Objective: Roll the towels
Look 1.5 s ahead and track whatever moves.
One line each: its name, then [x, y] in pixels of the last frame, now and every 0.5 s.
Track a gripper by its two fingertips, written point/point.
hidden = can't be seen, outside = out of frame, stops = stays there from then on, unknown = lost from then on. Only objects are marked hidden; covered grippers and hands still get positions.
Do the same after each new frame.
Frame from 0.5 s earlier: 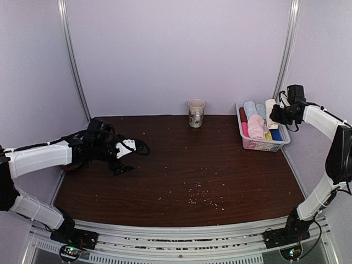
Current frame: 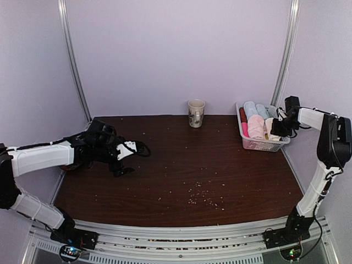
robot's left gripper: [129, 148]/[134, 170] [130, 150]/[134, 171] [124, 140]/[130, 160] [86, 125]/[102, 141]
robot's right gripper: [271, 132]/[274, 133] [267, 136]/[274, 137] [273, 115]/[291, 117] [278, 116]/[296, 119]

